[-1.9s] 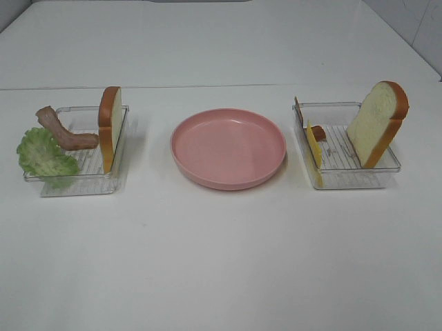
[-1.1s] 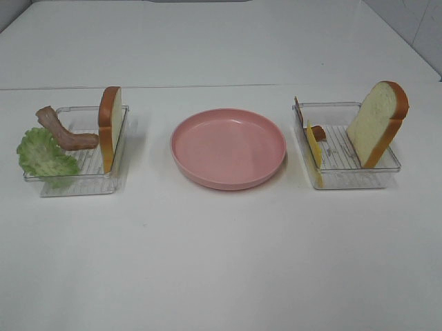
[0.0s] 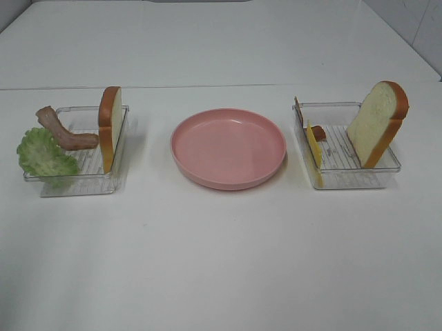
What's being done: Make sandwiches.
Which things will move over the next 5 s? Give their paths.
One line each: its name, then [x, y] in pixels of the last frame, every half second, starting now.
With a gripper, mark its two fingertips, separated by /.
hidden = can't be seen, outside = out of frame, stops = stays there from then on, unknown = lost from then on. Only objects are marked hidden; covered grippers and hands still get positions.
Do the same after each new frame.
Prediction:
white bread slice: [110, 129] [110, 129] [110, 129] [110, 129] [110, 129] [107, 132] [98, 92] [152, 67] [222, 100] [241, 129] [233, 138]
left gripper: outside outside outside [64, 102]/[131, 94] [86, 119]/[138, 115] [94, 121]/[122, 122] [88, 73]/[105, 76] [139, 53]/[155, 51] [208, 92]/[223, 87] [227, 121]/[241, 116] [205, 132]/[248, 120]

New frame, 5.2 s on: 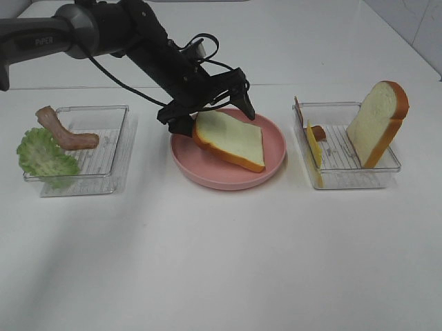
green lettuce leaf: [46, 157] [46, 157] [46, 157] [46, 157] [46, 157] [46, 157] [46, 157] [46, 157] [47, 156] [57, 132] [102, 83]
left gripper: [191, 136]/[253, 119] [169, 115]/[226, 107] [139, 69]/[201, 67] [37, 51]/[107, 49] [18, 95]/[74, 90] [0, 137]/[44, 129] [0, 152]/[57, 144] [4, 158]/[55, 151] [30, 147]/[37, 148] [46, 120]/[51, 121] [94, 69]/[99, 69]

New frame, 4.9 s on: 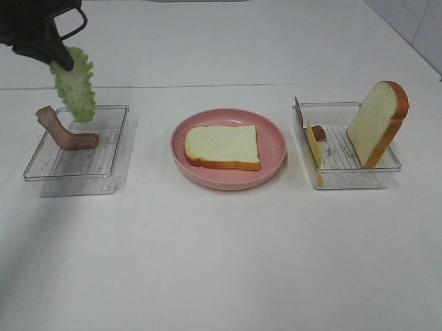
green lettuce leaf: [74, 84] [180, 81] [226, 100] [239, 130] [226, 143] stops
left gripper: [66, 69]/[70, 70] [172, 69]/[177, 68] [216, 90]/[220, 88] [225, 121]/[230, 119] [203, 133]/[223, 125] [174, 111]/[228, 97] [135, 48]/[197, 45] [85, 29]/[151, 26] [34, 44]/[74, 39] [0, 62]/[24, 56] [0, 97]/[43, 89]

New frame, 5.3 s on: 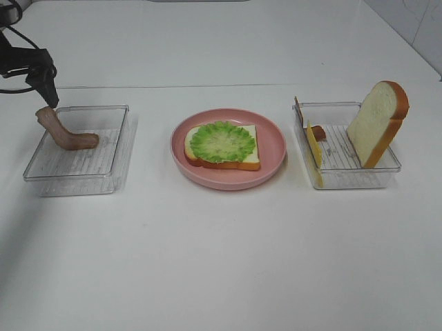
bacon strip: [64, 134] [64, 134] [64, 134] [65, 133] [67, 129] [76, 120] [111, 88] [157, 60] [234, 73] [263, 114] [249, 134]
left gripper: [0, 117]/[54, 108] [15, 128]/[71, 119] [25, 130]/[70, 124] [37, 122]/[61, 119] [45, 113]/[59, 112] [59, 99]/[66, 99] [98, 65]/[104, 66] [149, 36]/[155, 35] [232, 49]/[237, 47] [256, 94]/[262, 92] [231, 121]/[237, 120]

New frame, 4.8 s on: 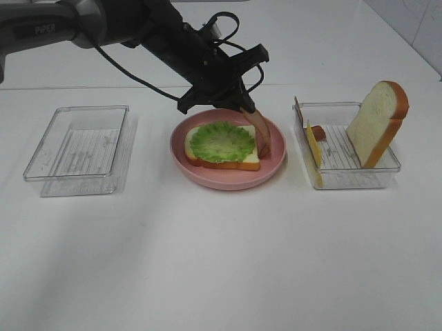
bacon strip: [260, 129] [236, 140] [225, 141] [221, 141] stops
left gripper: [248, 113]/[253, 112] [212, 129]/[217, 129] [194, 130]/[211, 130] [176, 129]/[231, 123] [172, 94]/[229, 90] [121, 45]/[185, 44] [44, 32]/[116, 29] outside outside outside outside

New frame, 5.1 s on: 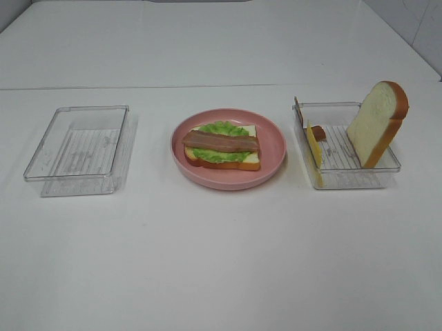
right gripper: outside outside outside outside outside outside outside [392, 82]/[437, 75] [334, 65]/[402, 58] [298, 73]/[358, 70] [282, 89]/[337, 88]

